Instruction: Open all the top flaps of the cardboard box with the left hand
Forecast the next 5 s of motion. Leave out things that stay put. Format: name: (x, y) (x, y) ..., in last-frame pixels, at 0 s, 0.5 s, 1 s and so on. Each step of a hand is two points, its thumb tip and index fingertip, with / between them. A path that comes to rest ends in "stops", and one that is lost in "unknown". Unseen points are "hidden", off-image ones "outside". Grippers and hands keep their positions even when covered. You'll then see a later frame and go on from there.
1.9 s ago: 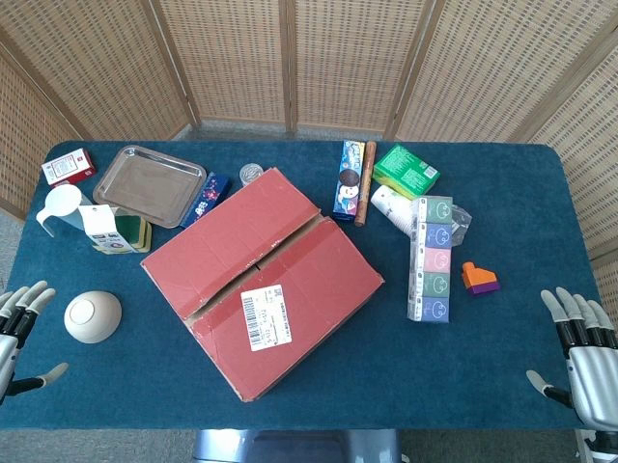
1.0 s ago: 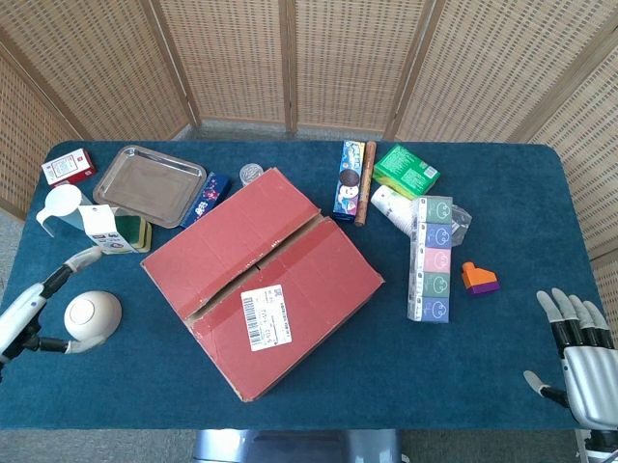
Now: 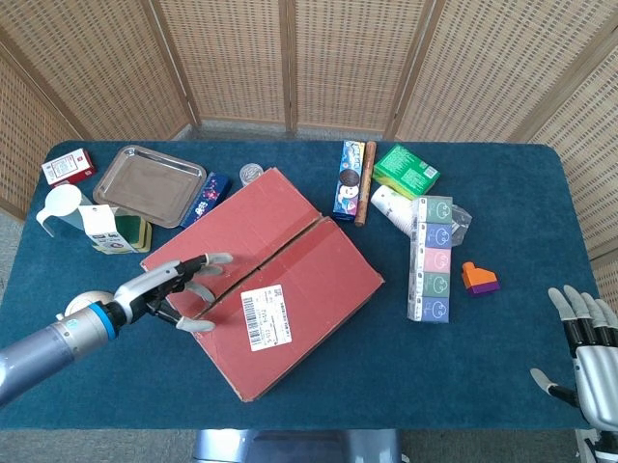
left robot hand: (212, 326)/(231, 258) (240, 333)/(261, 263) (260, 334)/(285, 255) (295, 347)/(325, 265) (332, 361)/(361, 286) (320, 357)/(345, 284) (298, 342)/(315, 273) (287, 330)/(298, 260) (272, 312)/(281, 235) (221, 283)/(221, 205) (170, 265)/(160, 194)

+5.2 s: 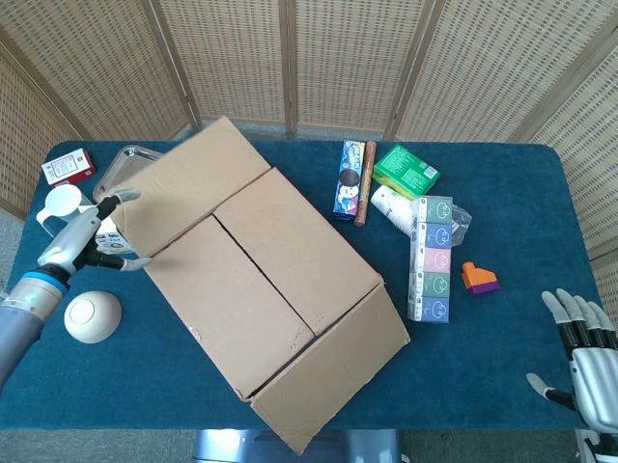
left robot hand: (151, 260)/(138, 195) (163, 285)/(168, 217) (191, 312)/(209, 253) (215, 325)/(240, 273) (232, 329)/(259, 280) (239, 321)/(266, 270) (238, 306)/(267, 249) (254, 275)/(280, 216) (285, 259)/(312, 201) (300, 262)/(319, 207) (264, 266)/(282, 209)
right robot hand: (528, 375)/(544, 293) (529, 374)/(546, 293) (531, 374)/(548, 292) (532, 373)/(550, 292) (535, 374)/(554, 291) (536, 375)/(555, 292) (535, 375)/(554, 292) (534, 374)/(553, 292) (538, 372)/(559, 290) (540, 372)/(562, 289) (536, 374)/(555, 291)

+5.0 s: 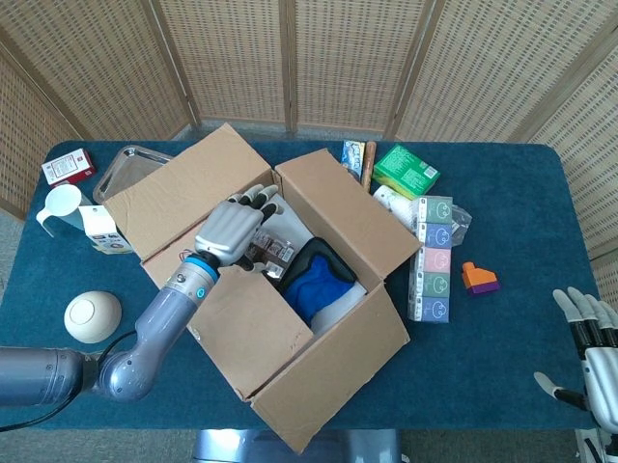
left robot hand: (264, 266)/(282, 209) (289, 263)/(275, 222) (299, 264)/(276, 241) (296, 270)/(269, 253) (294, 275)/(267, 259) (291, 276)/(263, 262) (287, 275)/(256, 264) (278, 273)/(246, 265) (265, 274)/(234, 267) (252, 277)/(223, 269) (239, 283)/(213, 276)
right robot hand: (536, 374)/(555, 291) (534, 373)/(553, 291) (535, 373)/(553, 291) (536, 373)/(554, 291) (537, 373)/(556, 291) (536, 373)/(556, 291) (534, 373)/(553, 291) (529, 376)/(545, 294) (527, 375)/(540, 294) stops

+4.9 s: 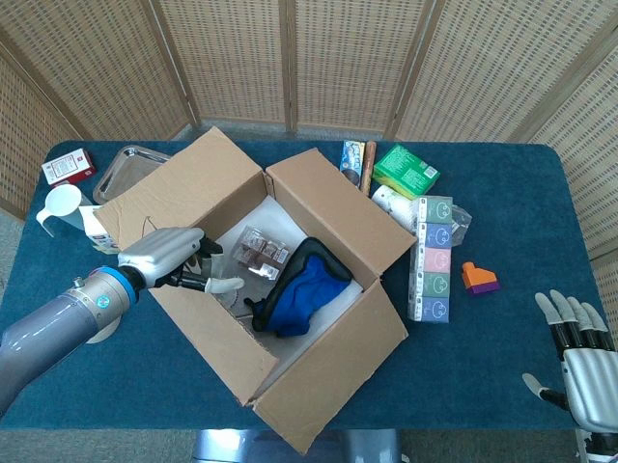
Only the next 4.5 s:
left robot hand: (242, 283)/(215, 275) (227, 286)/(202, 278) (218, 290)/(191, 284) (207, 302)/(180, 295) (193, 326)/(166, 318) (175, 333)/(153, 319) (140, 309)/(134, 272) (77, 299)/(86, 233) (31, 309)/(32, 235) (19, 333)/(4, 267)

